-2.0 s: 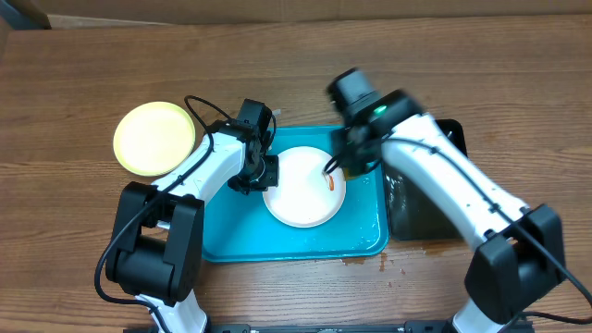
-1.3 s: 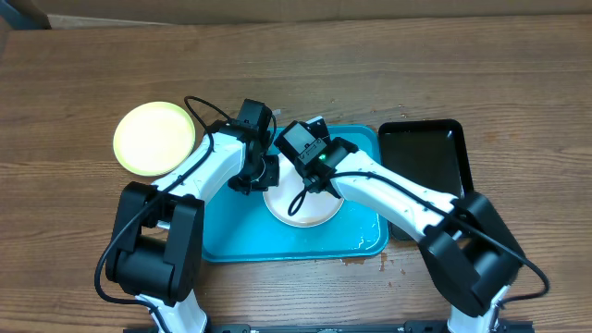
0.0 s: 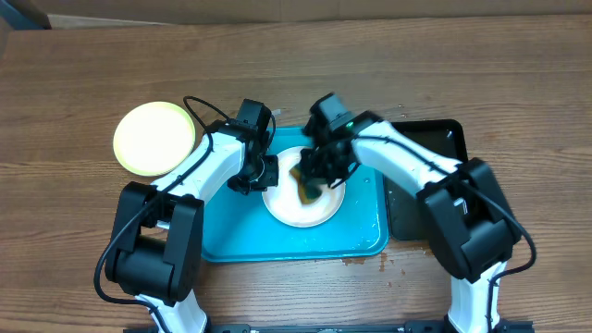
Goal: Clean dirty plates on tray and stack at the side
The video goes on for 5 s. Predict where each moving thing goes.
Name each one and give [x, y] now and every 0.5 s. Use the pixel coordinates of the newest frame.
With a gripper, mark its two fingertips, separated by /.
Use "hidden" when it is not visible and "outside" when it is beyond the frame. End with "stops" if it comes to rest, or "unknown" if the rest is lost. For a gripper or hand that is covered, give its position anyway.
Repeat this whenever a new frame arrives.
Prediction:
white plate: [303, 187] [303, 187] [304, 183] [304, 173] [304, 162] [323, 152] [370, 141] [393, 133] [411, 126] [428, 118] [393, 137]
green and yellow sponge: [307, 184] [392, 173] [441, 167] [439, 168] [437, 169] [436, 169] [436, 169] hidden hidden hidden [436, 169]
robot's left gripper: [263, 185]/[263, 185] [257, 186]/[269, 185] [262, 189]/[263, 188] [259, 191]/[263, 191] [261, 185]/[261, 185] [262, 144]/[262, 144] [321, 125]/[322, 125] [376, 130]/[376, 130] [400, 126]/[400, 126] [402, 116]/[403, 116] [351, 113]/[351, 113]
robot's right gripper: [306, 180]/[306, 180] [413, 139]/[413, 139] [437, 168]/[437, 168] [432, 156]/[456, 164] [493, 125]/[533, 151] stops

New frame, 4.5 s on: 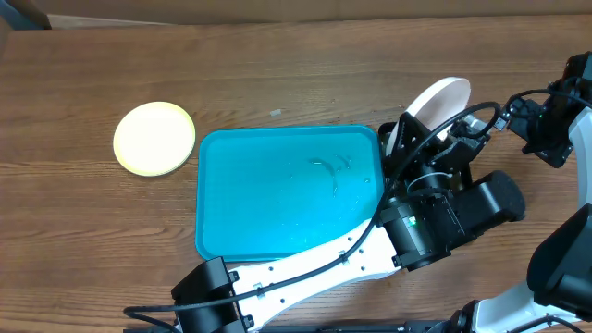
white plate: [428, 118] [393, 137] [221, 93] [193, 111] [165, 129] [154, 137] stops
robot's left gripper: [402, 116]/[403, 116] [351, 113]/[351, 113] [172, 108]/[172, 108] [115, 152]/[115, 152] [110, 155]/[115, 148] [131, 145]/[147, 122] [145, 142]/[167, 114] [116, 156]/[147, 128] stops
robot's right gripper: [496, 126]/[536, 152] [496, 126]/[536, 152] [496, 126]/[536, 152] [496, 126]/[536, 152] [496, 126]/[536, 152] [496, 126]/[536, 152] [496, 126]/[536, 152] [496, 125]/[536, 152] [484, 97]/[539, 115] [543, 181]/outside [485, 179]/[554, 169]

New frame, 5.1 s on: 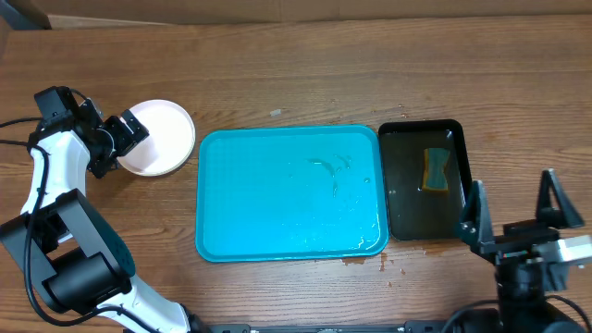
robot's left gripper: [114, 157]/[144, 130] [113, 157]/[145, 130] [114, 157]/[145, 130] [114, 157]/[144, 130] [113, 157]/[144, 130] [105, 107]/[152, 85] [96, 161]/[163, 152] [99, 192]/[170, 195] [132, 183]/[192, 188] [155, 188]/[204, 185] [161, 198]/[209, 194]
robot's right gripper: [476, 180]/[542, 170] [442, 181]/[495, 175] [434, 188]/[483, 185] stops

